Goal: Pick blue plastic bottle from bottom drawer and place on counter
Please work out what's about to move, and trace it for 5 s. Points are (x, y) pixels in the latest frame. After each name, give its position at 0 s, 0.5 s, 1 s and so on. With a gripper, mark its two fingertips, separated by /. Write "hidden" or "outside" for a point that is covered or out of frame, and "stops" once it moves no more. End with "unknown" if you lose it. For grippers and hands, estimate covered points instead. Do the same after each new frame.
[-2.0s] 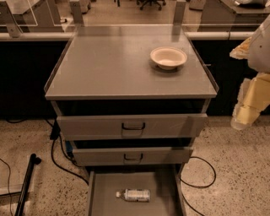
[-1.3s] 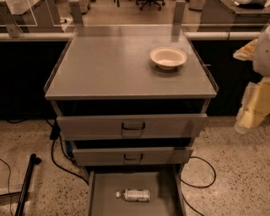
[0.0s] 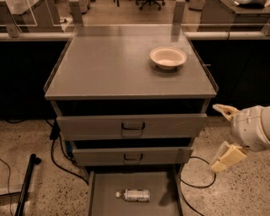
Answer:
robot gripper: (213, 106)/(212, 170) (209, 110)/(207, 173) (201, 121)/(196, 181) (190, 136)/(181, 190) (182, 143)/(171, 195) (175, 149)/(164, 197) (170, 153)/(160, 199) (167, 163)/(156, 206) (166, 171)/(154, 211) (161, 177)/(150, 214) (158, 178)/(147, 214)

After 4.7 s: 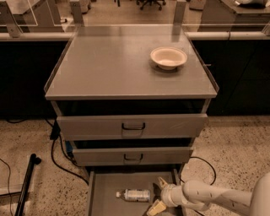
robot gripper: (159, 178)/(148, 214) (158, 178)/(146, 214) (154, 177)/(142, 212) (149, 177)/(138, 210) (147, 177)/(136, 209) (145, 177)/(136, 209) (143, 181)/(136, 205) (139, 185)/(136, 200) (140, 186)/(137, 200) stops

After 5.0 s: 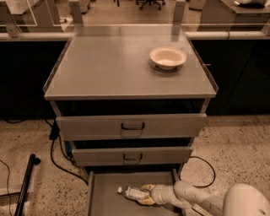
plastic bottle with blue label: (135, 194) (139, 196) (145, 195) (151, 188) (157, 172) (157, 168) (159, 155) (162, 140) (164, 122) (165, 104) (160, 97)
robot gripper: (141, 187)/(138, 202) (146, 189)/(142, 205) (152, 187)/(148, 205) (158, 179)/(154, 198) (165, 163)/(161, 183) (165, 159)/(161, 179) (167, 146)/(163, 166) (170, 130)/(167, 151) (173, 111)/(170, 133) (174, 92)/(171, 115) (168, 85)/(166, 108)

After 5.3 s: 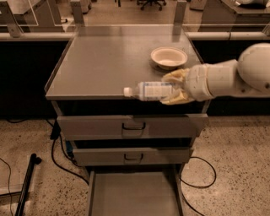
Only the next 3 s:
plastic bottle with blue label: (155, 91) (136, 72) (125, 68) (118, 72) (116, 72) (118, 71) (118, 71)
robot gripper: (162, 78)/(160, 101) (146, 58)/(146, 81) (136, 54)/(135, 77) (127, 60)/(125, 80) stops

